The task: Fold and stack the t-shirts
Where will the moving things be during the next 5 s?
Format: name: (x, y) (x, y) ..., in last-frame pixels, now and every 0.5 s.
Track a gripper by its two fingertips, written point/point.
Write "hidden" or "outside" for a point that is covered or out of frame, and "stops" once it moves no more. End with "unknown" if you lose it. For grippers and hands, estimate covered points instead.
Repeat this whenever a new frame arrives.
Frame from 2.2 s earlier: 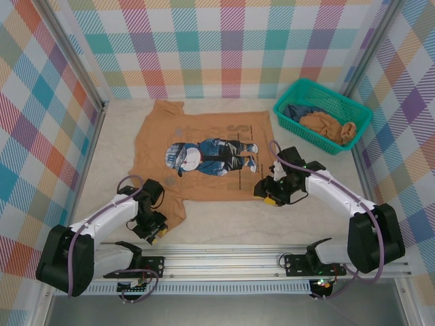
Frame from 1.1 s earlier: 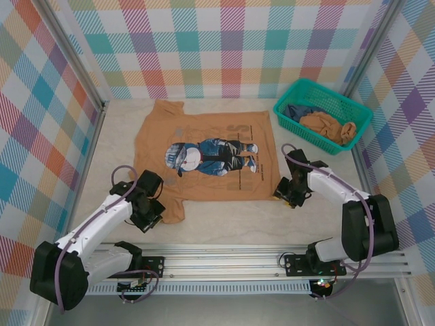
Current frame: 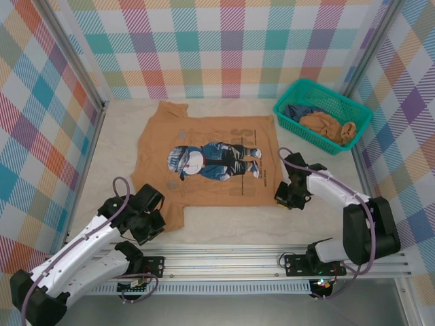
orange t-shirt with bear print: (202, 164) (205, 161) (206, 151) stops
robot's left gripper: (159, 232)/(159, 232) (168, 184)/(168, 183) (160, 142)/(160, 142) (156, 134)/(157, 134) (153, 134)/(153, 134) (151, 134)/(152, 134) (146, 134)/(154, 130) (131, 175)/(138, 170) (137, 181)/(142, 177) (140, 180)/(140, 180) (133, 173)/(133, 173)
robot's right gripper: (281, 205)/(281, 205) (281, 197)/(281, 197) (279, 176)/(279, 176) (278, 166)/(278, 166) (277, 164)/(277, 164) (277, 161)/(277, 161) (272, 158)/(280, 162) (274, 171)/(283, 176) (271, 178)/(280, 183) stops

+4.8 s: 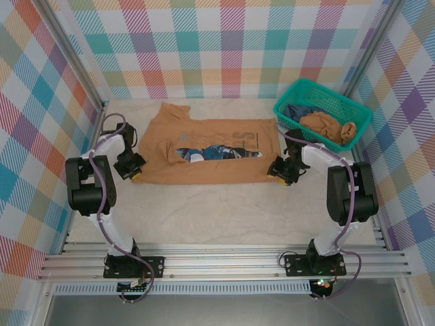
orange t-shirt with bear print: (206, 149) (204, 149) (204, 149) (204, 154) (209, 170) (211, 177) stops
robot's left gripper: (135, 176)/(135, 176) (128, 173)/(132, 172) (147, 170)/(148, 169) (144, 174)/(144, 174) (148, 201)/(148, 201) (165, 191)/(172, 187) (173, 190)/(176, 188) (182, 180)/(182, 180) (192, 175)/(192, 175) (193, 172)/(201, 173) (190, 173)/(195, 172)
robot's right gripper: (271, 176)/(279, 181) (272, 176)/(280, 180) (267, 171)/(271, 173) (271, 178)/(275, 180) (284, 204)/(290, 206) (264, 173)/(273, 178) (261, 173)/(269, 178) stops

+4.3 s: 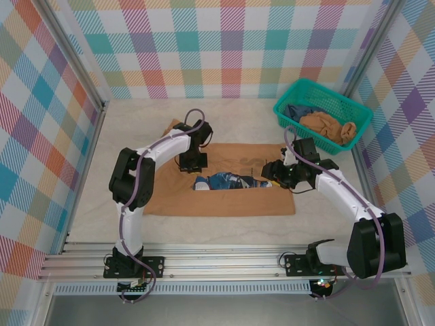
orange t-shirt with bear print: (211, 177) (211, 176) (211, 176) (211, 176) (211, 176) (211, 176) (212, 175) (208, 179) (203, 186) stops
robot's left gripper: (196, 173)/(196, 173) (190, 170)/(199, 170) (195, 178)/(196, 178) (193, 172)/(203, 171) (156, 193)/(160, 190) (147, 200)/(151, 198) (160, 181)/(164, 178) (158, 193)/(161, 191) (150, 202)/(153, 200) (156, 156)/(166, 149) (165, 131)/(173, 124)
robot's right gripper: (262, 175)/(269, 179) (261, 176)/(269, 180) (261, 177)/(269, 182) (277, 183)/(282, 187) (284, 187)/(287, 189) (291, 190)/(291, 190) (279, 185)/(282, 187) (276, 197)/(279, 199) (273, 211)/(276, 212) (277, 170)/(285, 174) (278, 151)/(284, 155)

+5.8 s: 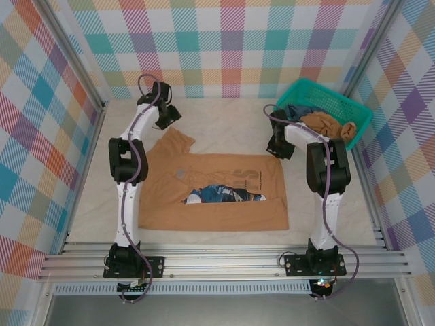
orange t-shirt with bear print: (203, 189) (203, 189) (203, 189) (203, 189) (205, 196) (206, 201) stops
robot's left gripper: (167, 124)/(175, 119) (164, 129)/(173, 124) (168, 130)/(170, 129) (170, 132)/(170, 132) (153, 158)/(153, 158) (139, 187)/(139, 187) (133, 198)/(133, 198) (134, 208)/(135, 208) (131, 192)/(140, 185) (131, 182)/(140, 174) (136, 185)/(143, 179)
robot's right gripper: (278, 155)/(280, 156) (278, 156)/(278, 156) (278, 156)/(278, 156) (274, 154)/(274, 154) (278, 159)/(278, 159) (284, 181)/(284, 181) (284, 185)/(284, 185) (285, 190)/(289, 191) (282, 186)/(287, 188) (283, 199)/(284, 199) (285, 196)/(288, 198)

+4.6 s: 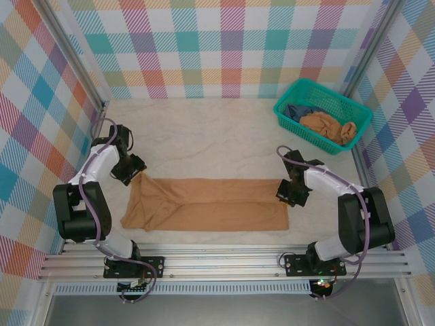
orange t-shirt with bear print: (206, 204) (206, 204) (206, 204) (206, 204) (208, 202) (212, 199) (216, 196) (220, 192) (224, 188) stops
robot's left gripper: (131, 181)/(140, 173) (136, 187)/(143, 181) (138, 188)/(144, 184) (138, 182)/(138, 181) (132, 194)/(132, 194) (129, 191)/(134, 187) (156, 194)/(158, 193) (172, 181)/(177, 178) (163, 198)/(167, 195) (160, 195)/(165, 192) (165, 193)/(166, 192)
robot's right gripper: (285, 202)/(285, 203) (282, 190)/(286, 191) (272, 181)/(276, 183) (270, 182)/(274, 184) (268, 181)/(271, 182) (265, 183)/(268, 184) (256, 189)/(258, 190) (270, 168)/(272, 170) (253, 168)/(259, 170) (251, 174)/(257, 176) (251, 174)/(257, 177)

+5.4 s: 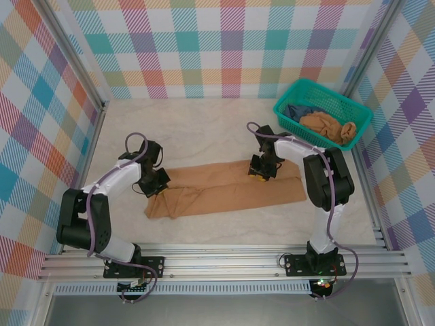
robot's left gripper: (163, 190)/(163, 190) (162, 193)/(168, 188) (164, 199)/(171, 194) (166, 192)/(166, 192) (166, 185)/(166, 185) (165, 180)/(165, 180) (156, 182)/(163, 178) (171, 178)/(176, 175) (184, 178)/(188, 176) (187, 183)/(187, 183) (189, 189)/(189, 188)

